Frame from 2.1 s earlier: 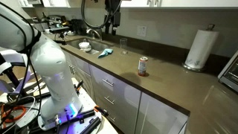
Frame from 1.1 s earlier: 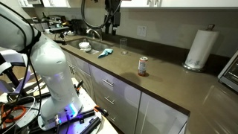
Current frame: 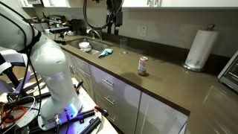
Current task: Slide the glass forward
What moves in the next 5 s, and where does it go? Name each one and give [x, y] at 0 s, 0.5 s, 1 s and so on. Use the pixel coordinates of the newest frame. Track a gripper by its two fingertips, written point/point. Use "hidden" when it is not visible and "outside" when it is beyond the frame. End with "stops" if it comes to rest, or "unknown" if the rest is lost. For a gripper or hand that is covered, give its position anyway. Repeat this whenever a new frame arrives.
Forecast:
gripper: [116, 35]/[110, 34] [123, 33]/[116, 32] [140, 29]/[131, 29] [144, 32]/[136, 30] [143, 33]/[135, 31] [148, 32]/[140, 30] [145, 35]/[137, 32] [143, 37]/[136, 34] [142, 39]/[135, 36] [141, 39]/[134, 36] [134, 38]/[127, 35]

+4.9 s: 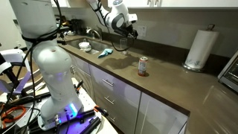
gripper: [136, 39]/[128, 36] [131, 39]/[124, 36] [130, 37]/[123, 35] [128, 36]/[121, 33] [130, 38]/[122, 36] [132, 37]/[124, 35] [131, 37]/[124, 35] [131, 37]/[123, 36] [129, 38]/[122, 36] [128, 40]/[121, 38] [129, 41]/[121, 39]

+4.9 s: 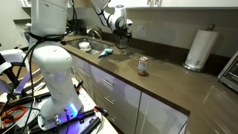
clear drinking glass: [124, 46] [124, 46] [123, 46] [123, 46] [122, 46] [122, 46] [121, 46] [119, 46] [118, 46] stops
gripper: [129, 41]/[121, 39] [128, 41]/[121, 39] [127, 42]/[120, 40] [126, 43]/[119, 41] [126, 43]/[120, 42] [126, 43]/[120, 42] [124, 43]/[119, 42] [123, 43]/[117, 42] [122, 43]/[117, 42] stops

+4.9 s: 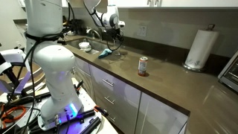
clear drinking glass: [117, 47] [116, 48] [115, 49] [113, 50] [111, 50] [109, 51] [106, 51] [107, 52] [109, 53] [114, 53] [117, 52]
gripper: [121, 44]/[116, 42] [120, 45]/[115, 43] [119, 46]/[115, 43] [117, 46]/[113, 44] [114, 47]/[110, 45] [112, 47]/[107, 45] [109, 48]/[105, 45] [110, 48]/[106, 45] [112, 49]/[108, 47] [119, 48]/[115, 46] [121, 47]/[116, 46]

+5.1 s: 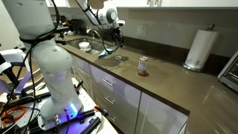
gripper: [121, 47]/[117, 45] [122, 47]/[117, 45] [122, 47]/[117, 45] [123, 46]/[117, 44] [122, 45]/[115, 44] [120, 45]/[114, 44] [120, 46]/[114, 44] [119, 46]/[113, 45] [117, 46]/[112, 45] stops

